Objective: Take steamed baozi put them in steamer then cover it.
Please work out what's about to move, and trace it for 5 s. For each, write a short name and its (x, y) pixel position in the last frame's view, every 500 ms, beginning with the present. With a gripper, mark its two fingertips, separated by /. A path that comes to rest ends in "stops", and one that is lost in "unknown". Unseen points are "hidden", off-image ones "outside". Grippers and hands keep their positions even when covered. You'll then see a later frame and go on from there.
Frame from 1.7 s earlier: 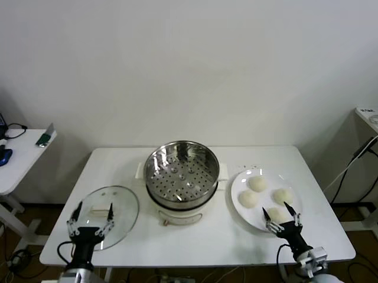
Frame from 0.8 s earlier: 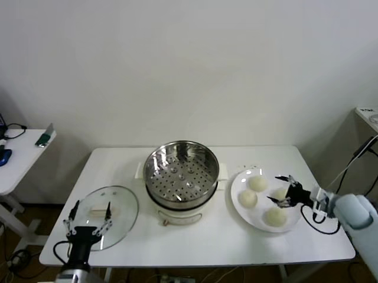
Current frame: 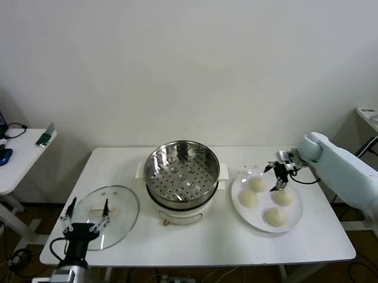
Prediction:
white baozi: (258, 183) (257, 183) (256, 183) (256, 176) (241, 155) (215, 136) (192, 151) (182, 159) (181, 162) stops
robot's left gripper: (74, 197)/(105, 198) (72, 197)/(102, 198) (71, 199)/(101, 200) (70, 202)/(101, 202) (72, 204)/(103, 204) (72, 209)/(103, 210) (68, 215)/(99, 215) (68, 218)/(99, 218) (67, 222)/(98, 221) (68, 219)/(99, 219) (74, 215)/(104, 216)
robot's right gripper: (265, 175)/(271, 193) (260, 175)/(266, 192) (256, 177)/(262, 191) (257, 171)/(263, 184) (237, 137)/(250, 148) (196, 133)/(214, 139) (176, 154)/(194, 156) (175, 163)/(192, 163) (174, 159)/(194, 160) (183, 138)/(204, 147) (235, 141)/(245, 161)

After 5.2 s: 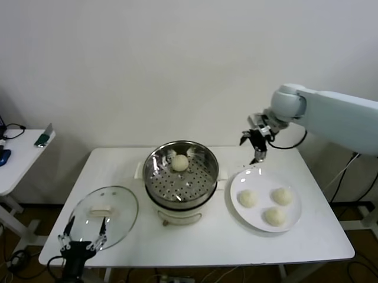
white baozi: (248, 199) (248, 199) (248, 199) (248, 198) (247, 191) (238, 164) (208, 138) (176, 152) (168, 172) (167, 179) (167, 182)
robot's left gripper: (73, 216)/(103, 217) (71, 221)/(101, 221) (70, 225)/(100, 224) (70, 228)/(100, 227) (71, 228)/(101, 227) (76, 227)/(105, 226) (77, 225)/(107, 225) (74, 225)/(105, 226) (72, 225)/(103, 225) (72, 224)/(103, 225) (69, 226)/(100, 226)
robot's right gripper: (249, 153)/(257, 173) (257, 179)/(264, 199) (252, 189)/(257, 208) (249, 191)/(253, 209) (249, 187)/(252, 202) (240, 144)/(242, 160) (204, 127)/(206, 143) (173, 148)/(175, 165) (169, 168)/(172, 185) (170, 170)/(173, 189) (199, 155)/(206, 174)

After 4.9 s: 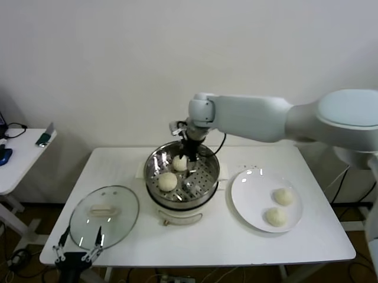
white baozi: (276, 216) (276, 216) (276, 216) (276, 216) (273, 210) (266, 196) (246, 166) (210, 159) (195, 177) (189, 192) (190, 192)
robot's left gripper: (69, 226)/(99, 226) (69, 228)/(100, 227) (71, 230)/(101, 230) (71, 234)/(101, 234) (72, 235)/(101, 234) (73, 234)/(103, 234) stops
robot's right gripper: (190, 156)/(196, 175) (238, 165)/(245, 186) (270, 192)/(278, 213) (275, 205)/(283, 226) (275, 208)/(283, 226) (267, 194)/(277, 211) (237, 155)/(253, 168) (197, 154)/(217, 160) (182, 182)/(203, 183) (180, 194)/(203, 192) (181, 180)/(204, 180)

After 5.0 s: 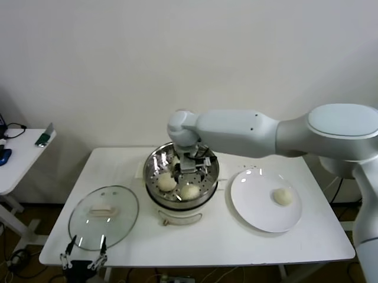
white baozi: (283, 196) (283, 196) (283, 196) (283, 196) (283, 196) (282, 196) (278, 191) (250, 162) (221, 137) (210, 153) (199, 168)
robot's left gripper: (75, 235)/(104, 236) (79, 232)/(108, 234) (77, 231)/(106, 233) (76, 230)/(105, 231) (76, 232)/(105, 232) (76, 233)/(105, 233) (76, 233)/(105, 233) (81, 228)/(110, 229) stops
robot's right gripper: (181, 180)/(204, 180) (208, 149)/(227, 162) (259, 159)/(270, 177) (279, 178)/(287, 197) (282, 186)/(289, 205) (282, 189)/(289, 206) (279, 185)/(285, 200) (256, 149)/(260, 164) (214, 129)/(217, 145) (197, 146)/(201, 162) (199, 163)/(203, 179)

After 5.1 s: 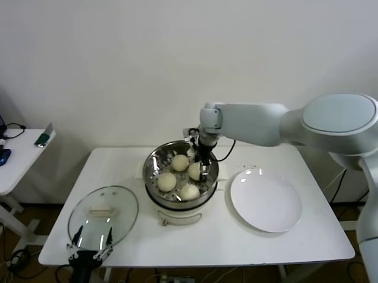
robot's left gripper: (82, 226)/(110, 227) (81, 225)/(110, 226) (77, 222)/(106, 224) (73, 215)/(102, 217) (68, 208)/(98, 213) (75, 200)/(101, 209) (82, 200)/(102, 212) (96, 200)/(103, 215) (96, 195)/(100, 209) (101, 190)/(104, 202) (102, 195)/(103, 198)
robot's right gripper: (199, 164)/(203, 180) (198, 159)/(203, 177) (198, 137)/(202, 157) (202, 127)/(197, 148) (221, 125)/(207, 141) (246, 148)/(227, 158) (262, 176)/(241, 182) (266, 181)/(244, 187) stops

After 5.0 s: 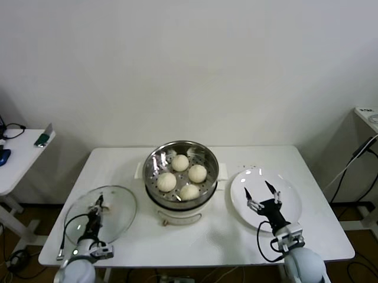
glass lid with white handle: (100, 216) (87, 210) (72, 192) (103, 168) (144, 163) (175, 164) (181, 168) (182, 170) stops
robot's left gripper: (102, 195)/(103, 198) (91, 190)/(91, 191) (71, 169)/(72, 170) (93, 140)/(94, 141) (143, 140)/(143, 142) (174, 140)/(175, 141) (184, 144)/(184, 145) (183, 147)/(183, 148) (182, 148)/(182, 150) (181, 149)/(181, 152) (177, 147)/(180, 161)
robot's right gripper: (266, 182)/(245, 188) (268, 181)/(247, 187) (271, 179)/(251, 186) (267, 177)/(247, 184) (267, 176)/(247, 182) (271, 177)/(251, 183) stops

